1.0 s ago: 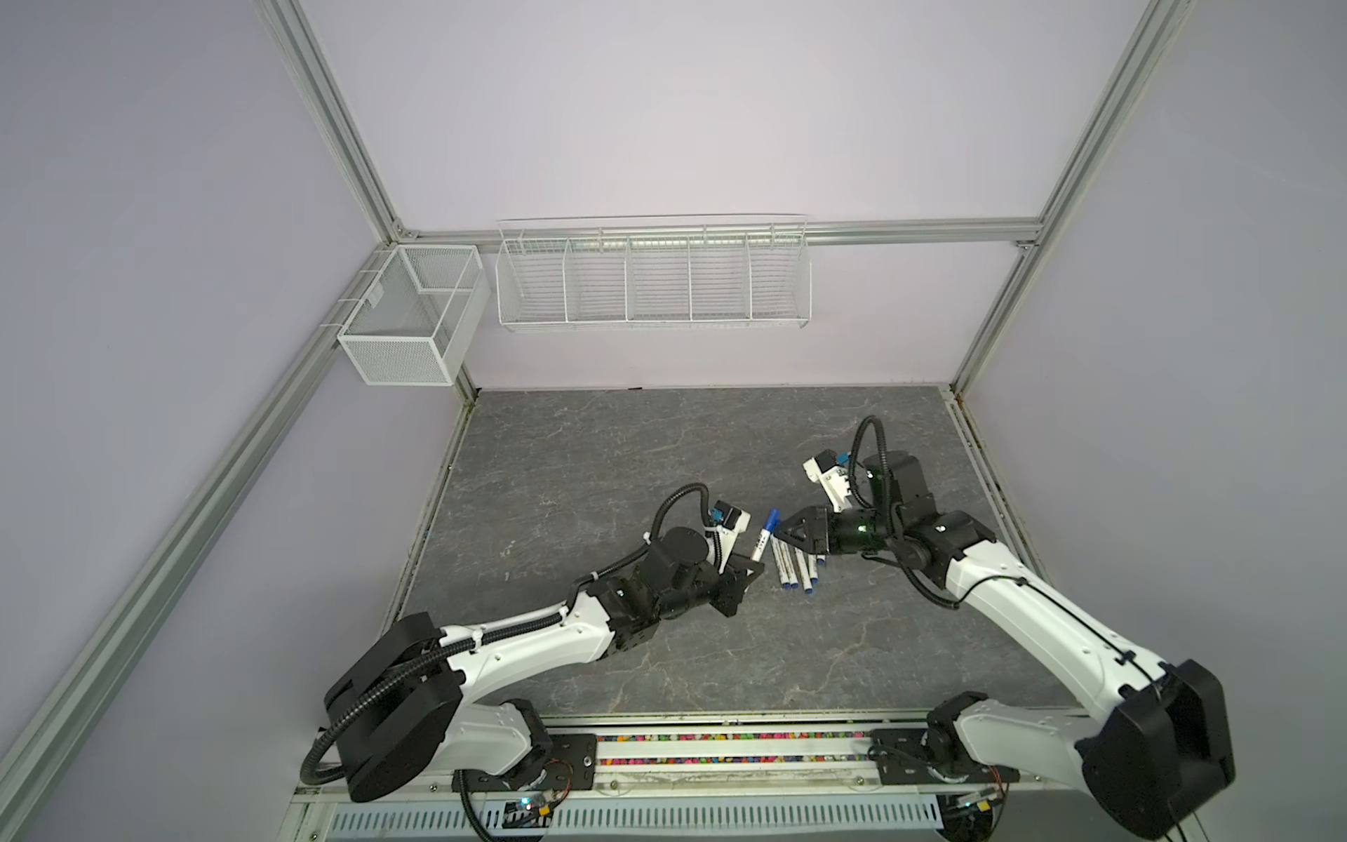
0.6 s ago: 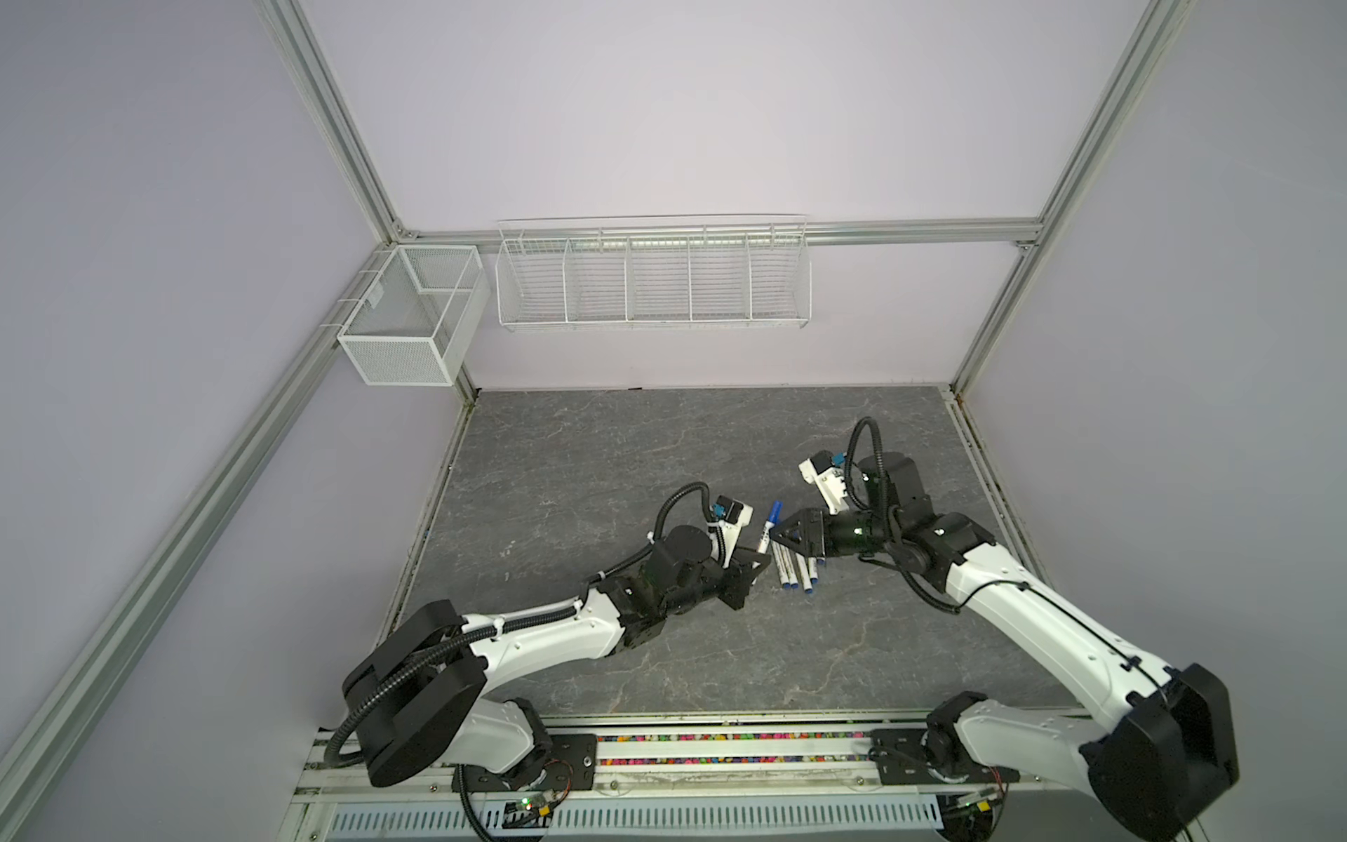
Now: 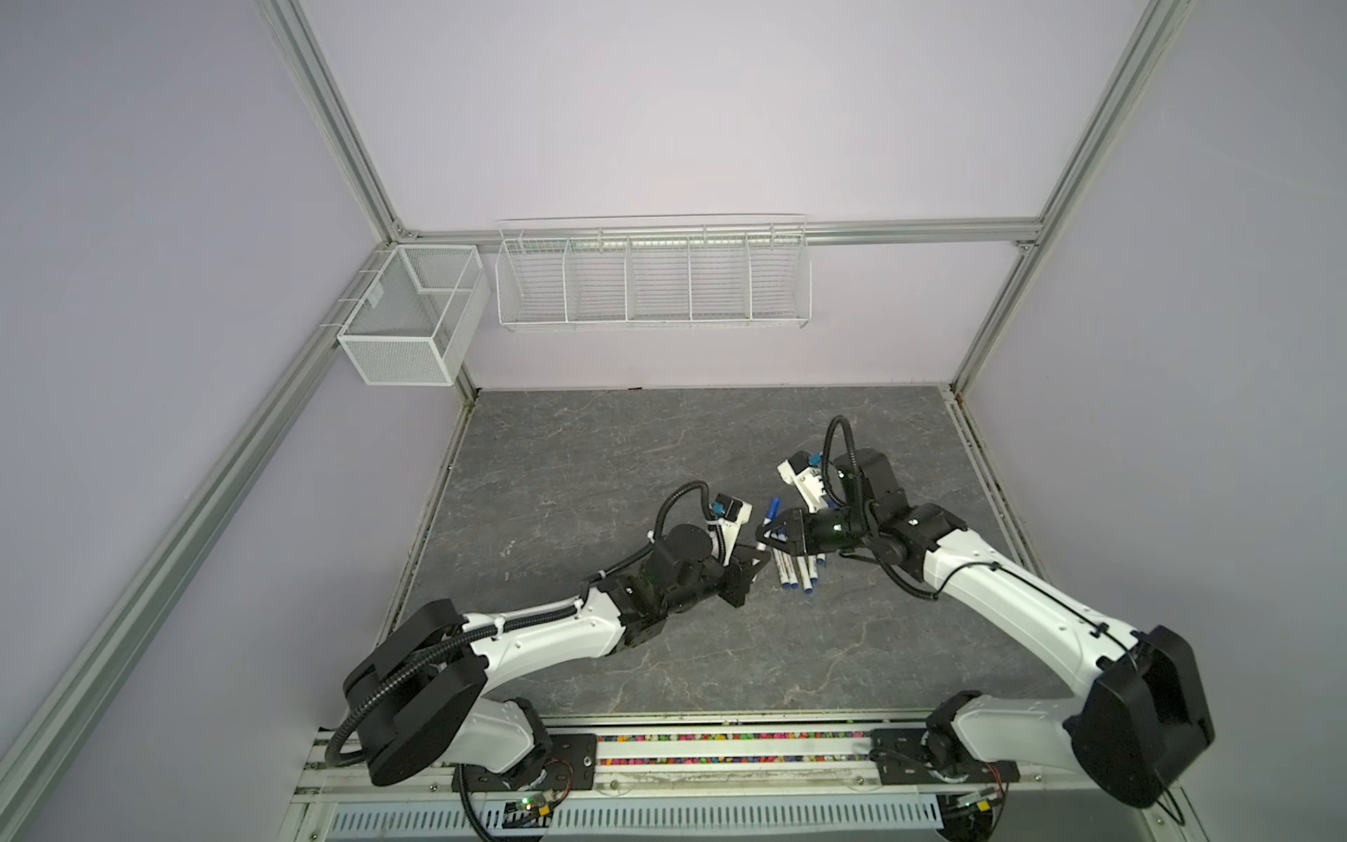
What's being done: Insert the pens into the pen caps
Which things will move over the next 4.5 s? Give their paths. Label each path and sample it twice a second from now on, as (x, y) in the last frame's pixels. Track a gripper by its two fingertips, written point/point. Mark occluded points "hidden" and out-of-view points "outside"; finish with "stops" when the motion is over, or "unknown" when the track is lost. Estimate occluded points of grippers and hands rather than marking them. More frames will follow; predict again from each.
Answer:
white marker pen with blue cap: (766, 526) (840, 545) (846, 558) (841, 556) stops
robot's left gripper: (763, 554)/(767, 557) (735, 544)/(769, 558) (680, 547)/(721, 552) (640, 532)/(684, 529) (495, 518)/(539, 494) (487, 530)/(532, 511) (506, 506)/(557, 492) (495, 497)/(548, 483) (503, 506)/(555, 494) (504, 505)/(556, 494)
robot's right gripper: (758, 535)/(762, 535) (839, 529)/(845, 531) (841, 551)/(849, 554) (855, 511)/(877, 521) (922, 510)/(950, 518) (893, 501)/(941, 507) (879, 496)/(924, 497) stops

